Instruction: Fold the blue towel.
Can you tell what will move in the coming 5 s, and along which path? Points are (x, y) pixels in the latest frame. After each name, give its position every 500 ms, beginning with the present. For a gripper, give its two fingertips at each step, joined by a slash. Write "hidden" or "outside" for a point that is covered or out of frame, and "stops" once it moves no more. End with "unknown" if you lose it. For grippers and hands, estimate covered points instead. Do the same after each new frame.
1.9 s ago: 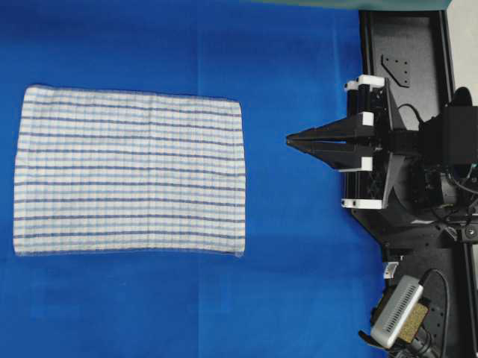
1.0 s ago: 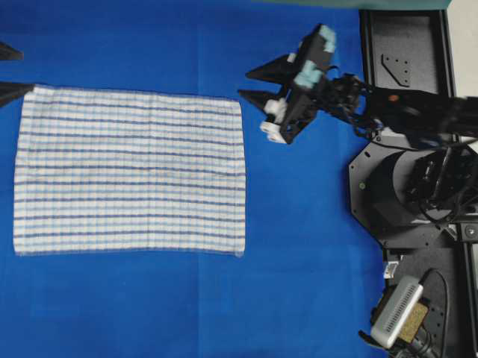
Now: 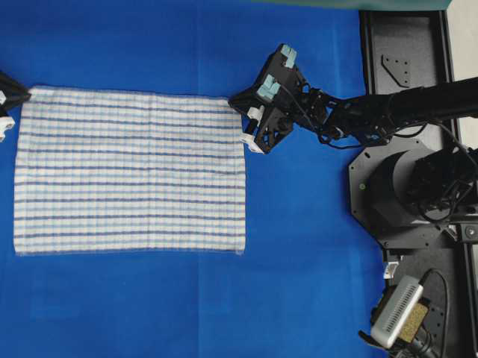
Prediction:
blue and white striped towel: (129, 172) (130, 170) (130, 174) (130, 192) (129, 205) (129, 210) (128, 210) (128, 210) (129, 210) (129, 206) (129, 195)
left gripper: (31, 94)/(31, 97) (33, 88)/(33, 91) (36, 100)/(35, 103) (28, 157)/(28, 160) (18, 195)/(18, 199) (17, 204)/(15, 222) (19, 174)/(17, 206) (23, 154)/(25, 183) (35, 157)/(38, 171) (46, 175)/(45, 178) (36, 173)/(35, 176)
right gripper: (229, 100)/(229, 103) (229, 97)/(229, 100) (229, 109)/(230, 112) (234, 155)/(234, 158) (233, 194)/(233, 197) (231, 206)/(230, 222) (233, 181)/(231, 211) (234, 162)/(230, 191) (232, 158)/(226, 180) (231, 173)/(229, 178) (234, 172)/(232, 176)

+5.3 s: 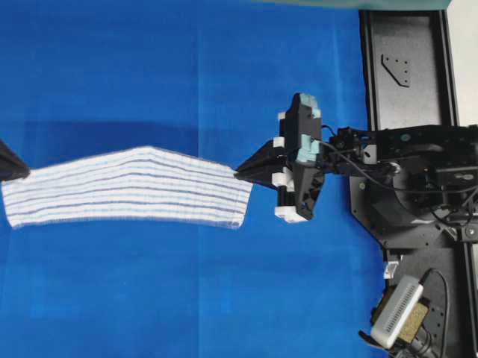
blue and white striped towel: (129, 189) (130, 162) (131, 135) (142, 118) (167, 116) (193, 121) (178, 124) (158, 130) (147, 131) (139, 133) (137, 134)
left gripper: (30, 172)/(29, 175) (60, 186)/(59, 189) (89, 200)/(88, 204) (123, 212)/(122, 216) (166, 218)/(165, 221) (205, 218)/(205, 222) (180, 214)/(180, 218) (148, 207)/(147, 211) (134, 199)/(136, 215) (104, 177)/(112, 207) (85, 138)/(94, 170)
right gripper: (235, 172)/(234, 175) (211, 116)/(210, 120) (187, 61)/(186, 64) (167, 24)/(166, 27) (171, 11)/(171, 15) (188, 13)/(188, 16) (171, 16)/(171, 19) (145, 21)/(145, 25) (133, 27)/(134, 41) (149, 14)/(144, 45) (175, 21)/(166, 54)

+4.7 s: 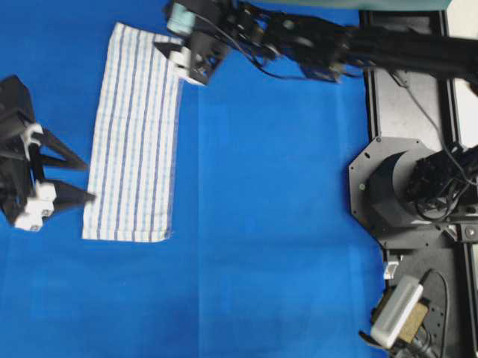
blue and white striped towel: (137, 134) (137, 134) (137, 134) (137, 134) (136, 134) (135, 134) (135, 133) (133, 142) (132, 163) (131, 176) (130, 180)
left gripper: (88, 166)/(96, 198) (82, 119)/(93, 151) (76, 71)/(90, 104) (89, 15)/(107, 45) (103, 17)/(120, 40) (117, 29)/(122, 36) (123, 31)/(124, 34) (118, 50)/(118, 53) (112, 110)/(112, 114) (108, 173)/(108, 177) (102, 192)/(102, 197)
right gripper: (163, 9)/(154, 43) (184, 29)/(174, 62) (205, 49)/(193, 80) (198, 20)/(183, 48) (184, 24)/(174, 53) (177, 42)/(173, 52) (176, 41)/(174, 45) (169, 62)/(167, 66) (164, 114)/(162, 120) (160, 169)/(159, 176) (161, 187)/(160, 194)

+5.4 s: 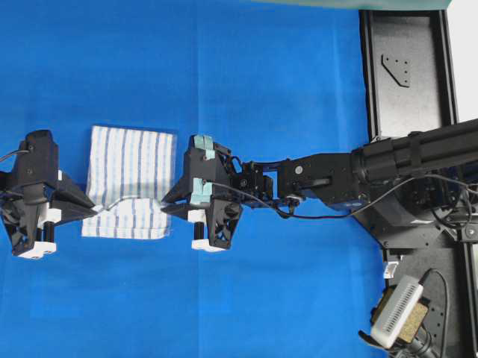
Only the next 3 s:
left gripper: (97, 207)/(97, 212) (88, 201)/(86, 233) (45, 180)/(36, 226) outside outside outside outside
right gripper: (162, 201)/(161, 209) (171, 187)/(172, 219) (213, 165)/(215, 203) (270, 153)/(272, 191) (291, 152)/(293, 189) stops

